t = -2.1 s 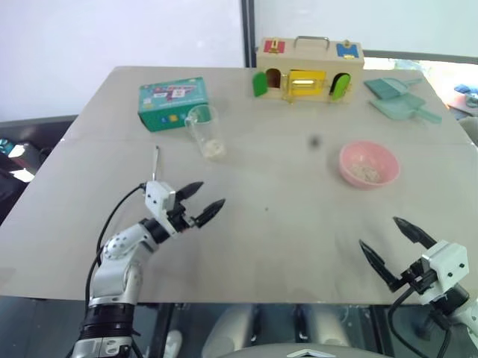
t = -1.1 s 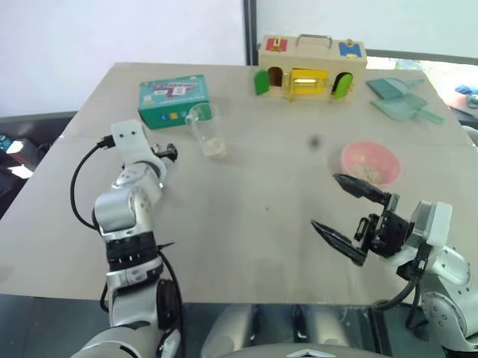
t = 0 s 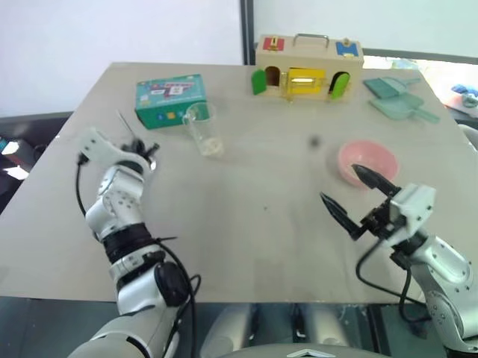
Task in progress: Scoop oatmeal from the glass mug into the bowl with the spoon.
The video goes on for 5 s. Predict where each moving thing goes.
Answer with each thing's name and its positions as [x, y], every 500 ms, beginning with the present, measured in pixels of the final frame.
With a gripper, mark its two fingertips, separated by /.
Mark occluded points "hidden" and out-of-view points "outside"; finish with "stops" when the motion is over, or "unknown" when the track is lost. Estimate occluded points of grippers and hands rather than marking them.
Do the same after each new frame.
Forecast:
metal spoon: [139, 145] [270, 133] [271, 150] [276, 145] [282, 147] [284, 146] [296, 160] [299, 160] [302, 160] [322, 114] [340, 69]
clear glass mug: [204, 131] [199, 132] [202, 130] [202, 130] [202, 130] [202, 130] [202, 130] [202, 128] [205, 125] [235, 121] [267, 124]
left gripper: [135, 139]/[140, 139] [268, 133]/[271, 136] [273, 148]/[275, 153] [278, 142]/[280, 147] [283, 144]/[285, 148] [276, 128]/[290, 154] [155, 131]/[172, 131] [170, 126]/[180, 127] [181, 120]/[184, 122] [212, 111]/[215, 114] [246, 107]/[249, 110]
right gripper: [320, 192]/[352, 164] [302, 145]/[330, 131] [284, 134]/[303, 127] [282, 141]/[296, 135] [289, 135]/[294, 132] [293, 133]/[297, 131] [305, 148]/[310, 144] [309, 148]/[313, 144] [312, 148]/[316, 145] [334, 100]/[338, 96] [354, 51]/[358, 46]

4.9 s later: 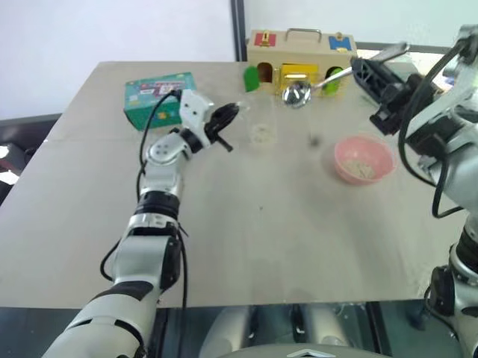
metal spoon: [338, 77] [325, 91] [306, 118] [289, 147] [278, 166] [271, 172] [284, 160] [282, 154] [297, 133] [346, 113] [375, 107]
clear glass mug: [258, 117] [271, 130] [277, 137] [278, 153] [273, 163] [268, 170] [276, 161] [273, 151] [281, 136] [323, 119] [340, 121]
left gripper: [236, 104]/[239, 107] [253, 111]/[256, 115] [262, 116]/[265, 120] [263, 129]/[266, 133] [256, 145]/[259, 149] [254, 144]/[257, 148] [257, 142]/[261, 147] [258, 126]/[261, 132] [263, 111]/[267, 116] [308, 90]/[311, 95] [323, 92]/[326, 97]
right gripper: [351, 62]/[355, 57] [336, 73]/[339, 69] [313, 101]/[316, 97] [292, 132]/[295, 129] [278, 152]/[281, 148] [271, 159]/[274, 154] [283, 148]/[287, 143] [282, 144]/[286, 139] [308, 118]/[311, 114] [359, 99]/[362, 95] [394, 92]/[398, 88]

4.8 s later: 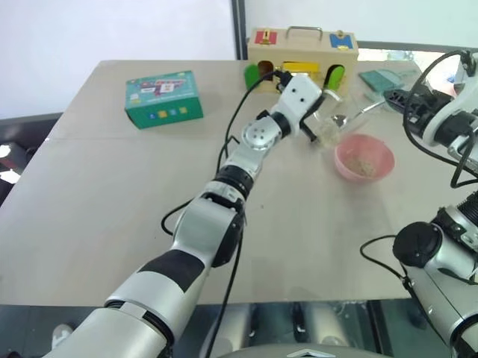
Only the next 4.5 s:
metal spoon: [364, 110] [390, 102] [418, 106] [402, 116] [387, 109] [347, 99] [278, 135] [237, 150] [236, 155] [239, 157]
clear glass mug: [339, 119] [341, 122] [329, 124] [309, 123] [292, 126] [291, 133] [269, 141] [233, 157] [229, 159] [231, 160]
left gripper: [323, 92]/[326, 96] [324, 93]/[327, 98] [315, 92]/[318, 97] [292, 95]/[295, 99] [275, 101]/[278, 104] [275, 109]/[278, 112] [249, 119]/[252, 122] [210, 138]/[214, 140] [201, 149]/[216, 155] [201, 174]/[222, 189]
right gripper: [383, 95]/[387, 91] [410, 88]/[414, 84] [447, 92]/[451, 88] [419, 102]/[423, 98] [399, 94]/[402, 90] [364, 79]/[374, 75] [321, 143]/[341, 133] [324, 199]/[350, 177] [323, 197]/[349, 175] [349, 219]/[377, 196]

